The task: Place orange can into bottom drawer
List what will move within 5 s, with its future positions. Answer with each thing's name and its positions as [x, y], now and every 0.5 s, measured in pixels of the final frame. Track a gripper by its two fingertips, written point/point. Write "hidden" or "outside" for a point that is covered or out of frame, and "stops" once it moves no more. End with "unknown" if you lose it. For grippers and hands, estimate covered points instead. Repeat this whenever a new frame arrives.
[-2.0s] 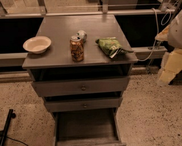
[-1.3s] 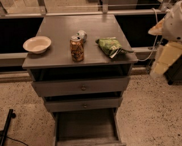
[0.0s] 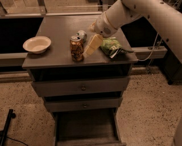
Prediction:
orange soda can: [77, 48] [77, 48] [77, 48] [77, 48] [77, 48] [76, 48] [74, 46] [71, 50] [79, 58] [92, 68] [94, 75]
robot gripper: [85, 56]/[88, 28] [84, 56]/[87, 28] [80, 56]/[85, 28] [76, 56]/[81, 29] [72, 56]/[77, 30] [70, 53]/[74, 33] [68, 50]/[71, 35] [66, 54]/[68, 38] [74, 63]/[75, 45] [86, 74]/[87, 56] [87, 81]/[89, 64]

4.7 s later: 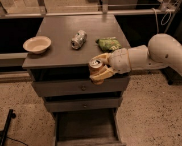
orange soda can: [97, 72] [92, 77] [91, 81] [89, 89] [87, 101] [86, 107] [88, 111] [89, 116] [89, 121] [89, 124] [88, 129]
robot gripper: [90, 77]/[91, 60] [86, 83]/[87, 67] [84, 87]/[86, 72] [84, 96]/[84, 81] [82, 108]/[82, 94] [81, 113]/[81, 101] [83, 117]/[84, 105] [85, 122]/[85, 111] [85, 127]/[85, 115] [85, 130]/[85, 119] [84, 135]/[85, 123]

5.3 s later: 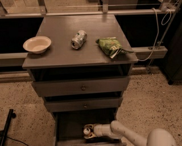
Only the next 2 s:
robot gripper: [84, 137]/[84, 126] [84, 138]/[84, 126] [84, 136]/[84, 125] [85, 137]/[86, 122] [91, 142]/[89, 116]

